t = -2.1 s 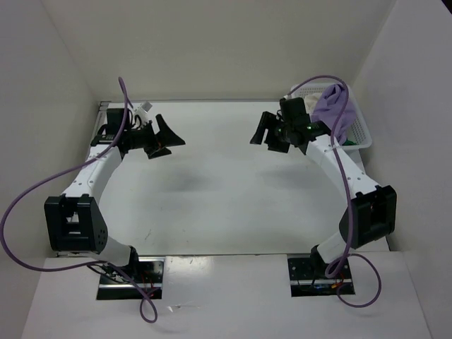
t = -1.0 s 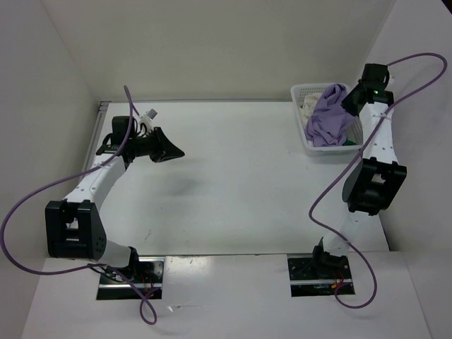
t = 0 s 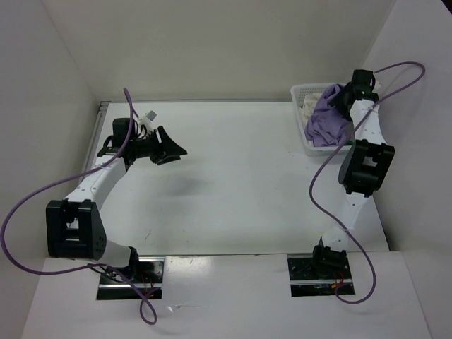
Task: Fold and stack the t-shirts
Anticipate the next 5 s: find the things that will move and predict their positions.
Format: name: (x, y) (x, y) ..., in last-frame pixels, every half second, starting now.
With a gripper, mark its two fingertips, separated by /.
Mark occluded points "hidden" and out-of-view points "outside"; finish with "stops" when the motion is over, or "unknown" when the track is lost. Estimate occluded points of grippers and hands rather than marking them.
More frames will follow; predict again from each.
purple t-shirt: (330, 117) (329, 117) (293, 101) (236, 94) (218, 196) (219, 195) (219, 195) (218, 194) (217, 193) (215, 154) (208, 109)
left gripper: (187, 153)/(181, 158) (187, 153)/(180, 159) (177, 147)/(170, 156) (162, 141)/(155, 155) (162, 155)/(150, 169) (162, 168)/(153, 177) (159, 160)/(149, 169) (157, 156)/(153, 159) (157, 146)/(154, 149) (138, 92)/(135, 95) (117, 56)/(115, 59)
right gripper: (329, 103)/(339, 113) (327, 100)/(332, 106) (318, 59)/(321, 62) (301, 20)/(304, 22) (268, 144)/(270, 147) (274, 138)/(276, 141) (271, 142)/(279, 149) (267, 165)/(276, 171) (256, 181)/(261, 184) (265, 99)/(267, 102) (277, 45)/(279, 48)

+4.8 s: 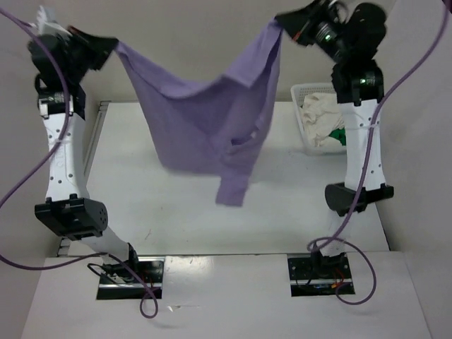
purple t-shirt: (214, 113) (202, 105) (207, 149) (208, 161) (211, 135) (214, 123) (211, 131) (210, 149) (224, 144) stops
left gripper: (118, 41)/(116, 45) (117, 72)/(115, 76) (135, 156)/(133, 158) (135, 176)/(134, 178) (127, 110)/(125, 113) (94, 44)/(92, 49) (98, 53)/(96, 58) (141, 115)/(137, 121) (155, 102)/(147, 114) (152, 141)/(147, 148) (154, 180)/(151, 185)
right gripper: (275, 17)/(277, 20) (279, 76)/(281, 79) (277, 171)/(279, 173) (280, 196)/(283, 198) (281, 113)/(283, 116) (326, 48)/(328, 53) (322, 34)/(324, 38) (266, 81)/(269, 85) (267, 77)/(276, 85) (273, 119)/(278, 123) (278, 158)/(281, 160)

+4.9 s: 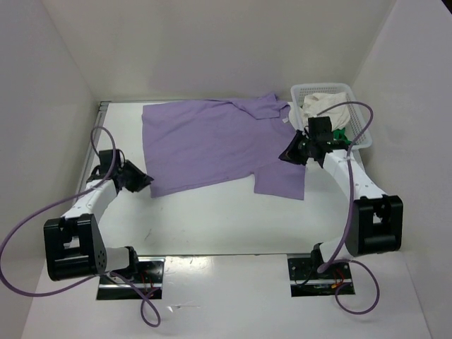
purple t-shirt: (222, 143) (222, 143) (222, 143) (220, 143) (215, 144) (215, 144) (214, 130) (227, 110) (278, 83) (246, 65) (216, 48)
left gripper: (154, 179)/(150, 184) (157, 189)/(154, 194) (157, 191)/(155, 196) (144, 177)/(143, 179) (133, 173)/(131, 175) (134, 177)/(133, 179) (133, 135)/(131, 138) (116, 78)/(114, 81) (58, 18)/(56, 22) (72, 18)/(70, 22) (86, 21)/(84, 25)
right gripper: (278, 157)/(281, 160) (279, 161)/(282, 164) (279, 165)/(283, 169) (280, 172)/(290, 180) (274, 193)/(284, 201) (266, 203)/(271, 208) (278, 146)/(281, 150) (322, 73)/(323, 77) (433, 2)/(433, 7) (374, 1)/(375, 3) (319, 0)/(322, 0)

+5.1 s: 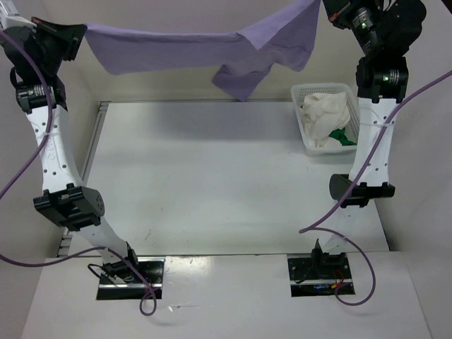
purple t-shirt: (218, 48) (209, 127) (210, 150) (210, 149) (208, 143) (208, 140) (207, 140) (206, 140) (206, 140) (206, 140) (207, 145)
left gripper: (88, 26)/(85, 30) (128, 135)/(126, 137) (132, 178)/(131, 180) (129, 176)/(127, 178) (127, 164)/(126, 166) (131, 159)/(130, 161) (129, 152)/(126, 161) (129, 166)/(126, 176) (131, 176)/(128, 183) (131, 178)/(129, 182) (129, 181)/(126, 189)
right gripper: (320, 0)/(322, 0) (285, 154)/(288, 156) (289, 187)/(291, 189) (287, 172)/(289, 174) (286, 144)/(288, 146) (281, 131)/(283, 133) (276, 125)/(279, 128) (280, 141)/(283, 144) (281, 162)/(287, 167) (283, 167)/(288, 173) (286, 170)/(290, 176)

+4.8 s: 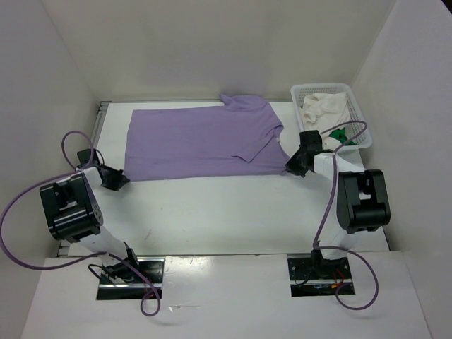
purple t-shirt: (206, 141) (210, 153) (211, 157) (211, 157) (211, 157) (211, 157) (211, 157) (211, 157) (212, 163) (213, 173) (213, 174)
left gripper: (130, 179)/(129, 182) (128, 185)/(120, 204) (153, 186)/(147, 202) (194, 184)/(192, 186) (190, 190)/(188, 192) (180, 193)/(178, 195) (177, 189)/(175, 192) (195, 191)/(193, 193) (198, 199)/(195, 202) (191, 212)/(186, 215) (168, 183)/(161, 189)
right gripper: (285, 167)/(287, 172) (288, 177)/(296, 185) (272, 179)/(281, 186) (246, 177)/(253, 182) (245, 177)/(250, 181) (240, 169)/(244, 172) (230, 150)/(237, 153) (237, 185)/(239, 187) (242, 192)/(245, 194) (247, 208)/(250, 210) (243, 196)/(246, 198)

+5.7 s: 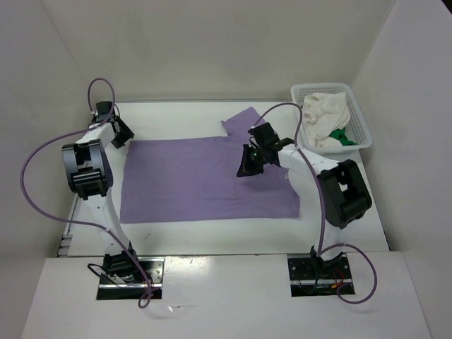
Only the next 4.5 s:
left gripper: (134, 135)/(125, 145) (142, 131)/(136, 139) (141, 125)/(130, 136) (137, 131)/(128, 140) (138, 135)/(129, 143) (137, 135)/(132, 143) (137, 136)/(133, 143) (138, 136)/(134, 144) stops
right gripper: (237, 175)/(239, 177) (236, 177)/(238, 179) (235, 175)/(237, 177) (234, 176)/(236, 178) (233, 175)/(235, 177) (240, 140)/(244, 143) (245, 102)/(252, 106) (246, 103)/(253, 107) (247, 106)/(254, 111) (248, 109)/(255, 113)

